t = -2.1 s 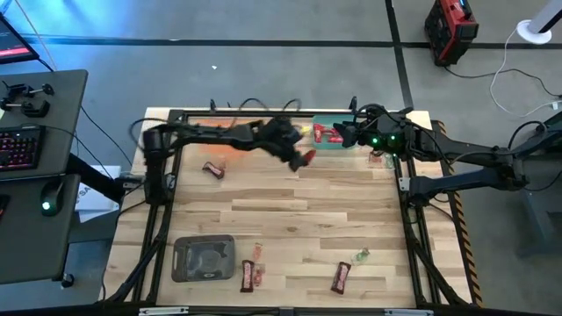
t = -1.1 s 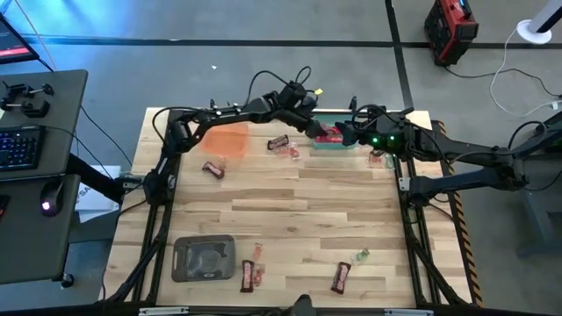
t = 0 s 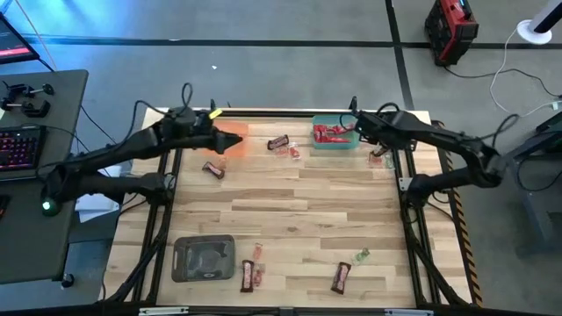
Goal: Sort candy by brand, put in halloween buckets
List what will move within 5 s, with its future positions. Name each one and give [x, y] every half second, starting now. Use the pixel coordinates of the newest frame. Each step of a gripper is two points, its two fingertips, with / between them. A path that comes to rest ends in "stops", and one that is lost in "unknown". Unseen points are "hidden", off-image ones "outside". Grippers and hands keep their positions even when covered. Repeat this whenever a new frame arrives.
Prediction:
brown Snickers bar: [379, 152] [379, 152] [379, 152] [372, 141] [365, 135] [363, 128] [304, 142] [264, 196] [224, 249] [224, 258] [226, 258]
robot's left gripper: [237, 136]/[241, 138] [219, 139]/[222, 141] [218, 137]/[220, 139] [217, 136]/[220, 139] [217, 134]/[220, 136] [220, 134]/[224, 136] [229, 121]/[231, 124] [232, 128]/[232, 131] stops
robot's right gripper: [380, 139]/[393, 141] [381, 141]/[392, 146] [377, 150]/[386, 156] [377, 151]/[383, 154] [376, 144]/[382, 145] [376, 129]/[378, 130] [307, 153]/[308, 152] [268, 225]/[269, 224] [227, 257]/[228, 253] [217, 262]/[218, 251] [274, 255]/[275, 241]

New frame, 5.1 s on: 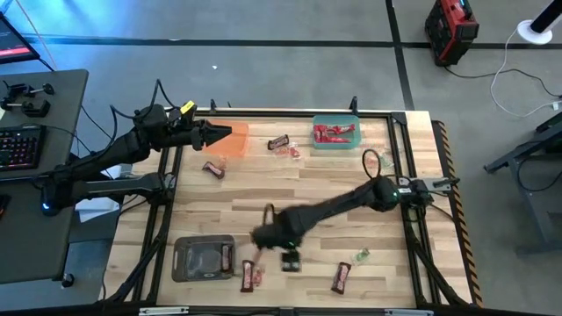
brown Snickers bar: [341, 277] [341, 277] [330, 274] [313, 269] [284, 257] [236, 242] [213, 253] [211, 254] stops
robot's left gripper: [231, 128]/[232, 130] [231, 128]/[232, 130] [231, 128]/[232, 130] [231, 127]/[232, 129] [232, 129]/[231, 132] [232, 129]/[231, 132] [232, 131]/[232, 133] [232, 131]/[232, 134] [232, 138]/[233, 142] [240, 156]/[241, 163] [222, 173]/[220, 182]
robot's right gripper: [292, 258]/[292, 244] [342, 274]/[355, 269] [333, 272]/[346, 272] [329, 264]/[337, 264] [287, 239]/[289, 237] [233, 231]/[234, 228] [209, 251]/[210, 248] [213, 262]/[214, 249] [270, 237]/[271, 223] [324, 230]/[327, 217] [328, 226]/[332, 217]

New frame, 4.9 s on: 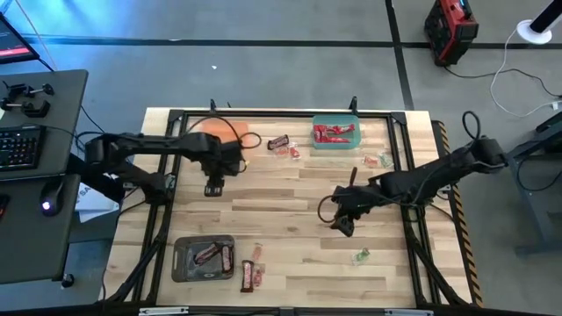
brown Snickers bar: hidden [213, 170] [211, 170] [212, 171] hidden hidden hidden [217, 265] stops
robot's left gripper: [221, 174]/[220, 184] [223, 169]/[219, 178] [222, 166]/[219, 175] [219, 171]/[219, 173] [225, 185]/[225, 185] [192, 241]/[192, 241] [204, 259]/[204, 260] [217, 235]/[217, 244] [266, 151]/[268, 161] [269, 135]/[273, 143] [268, 138]/[272, 146]
robot's right gripper: [330, 227]/[334, 217] [323, 217]/[329, 208] [322, 213]/[329, 205] [322, 212]/[328, 204] [322, 212]/[328, 203] [323, 212]/[328, 203] [323, 213]/[328, 203] [320, 210]/[325, 201] [307, 181]/[312, 172] [307, 173]/[314, 165] [308, 170]/[315, 162]

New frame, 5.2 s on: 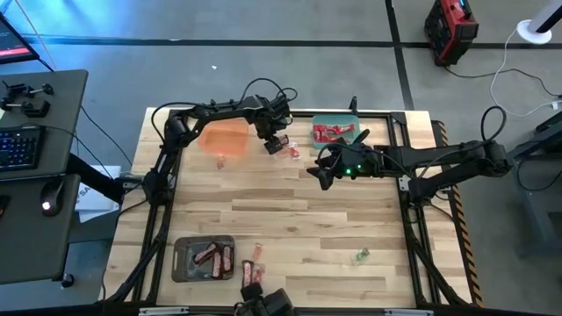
brown Snickers bar: [278, 142] [276, 139] [269, 150] [228, 224] [201, 262] [192, 270] [186, 274] stops
robot's left gripper: [268, 139]/[272, 147] [270, 144]/[271, 145] [265, 147]/[265, 147] [215, 233]/[215, 233] [190, 262]/[190, 262] [187, 269]/[187, 274] [224, 255]/[223, 267] [256, 250]/[253, 263] [255, 254]/[254, 266] [252, 254]/[253, 266] [254, 247]/[254, 259]
robot's right gripper: [308, 170]/[315, 162] [308, 170]/[315, 163] [311, 167]/[318, 157] [317, 175]/[324, 165] [308, 197]/[313, 190] [310, 219]/[315, 213] [315, 239]/[319, 230] [319, 242]/[323, 232] [320, 238]/[324, 227] [320, 235]/[325, 224] [320, 232]/[325, 222]

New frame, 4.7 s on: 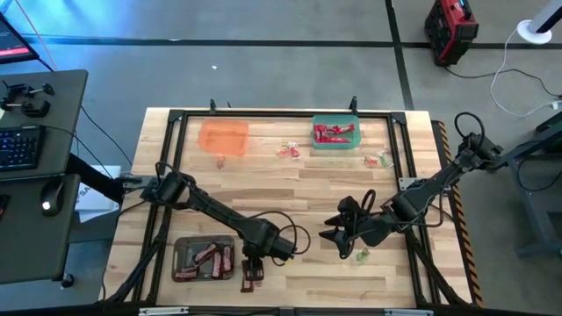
brown Snickers bar: [248, 276] [248, 276] [248, 276] [248, 276] [249, 276] [249, 269] hidden hidden [207, 266] stops
robot's left gripper: [249, 253]/[250, 265] [254, 247]/[254, 259] [249, 258]/[252, 270] [245, 262]/[248, 274] [246, 267]/[247, 274] [254, 260]/[254, 260] [218, 250]/[218, 250] [200, 263]/[200, 263] [201, 252]/[203, 262] [232, 205]/[235, 216] [265, 187]/[268, 194]
robot's right gripper: [320, 234]/[325, 224] [320, 232]/[325, 222] [319, 231]/[325, 221] [319, 231]/[325, 221] [319, 231]/[325, 221] [319, 231]/[325, 221] [319, 230]/[325, 220] [319, 230]/[325, 220] [320, 232]/[325, 222] [311, 230]/[314, 222] [311, 194]/[320, 190]

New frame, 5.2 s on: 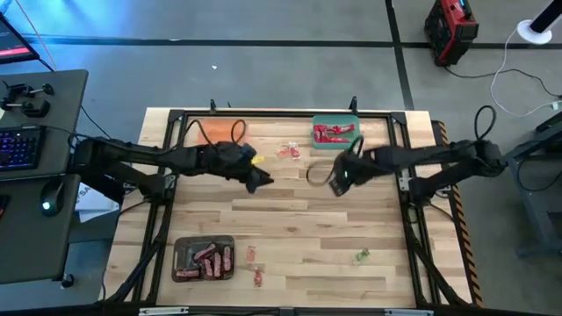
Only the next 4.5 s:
small pink wrapped candy: hidden [371, 162] [371, 162] [371, 162] hidden hidden [247, 162] hidden hidden [228, 140]
robot's left gripper: [270, 175]/[274, 180] [276, 153]/[279, 156] [271, 145]/[272, 149] [267, 140]/[268, 145] [258, 133]/[257, 137] [245, 120]/[241, 122] [227, 104]/[218, 109] stops
robot's right gripper: [336, 184]/[347, 177] [364, 162]/[374, 155] [367, 165]/[374, 156] [368, 161]/[370, 158] [364, 165]/[365, 165] [293, 175]/[293, 175] [239, 151]/[239, 151] [226, 131]/[226, 131] [228, 131]/[236, 130] [227, 130]/[236, 126]

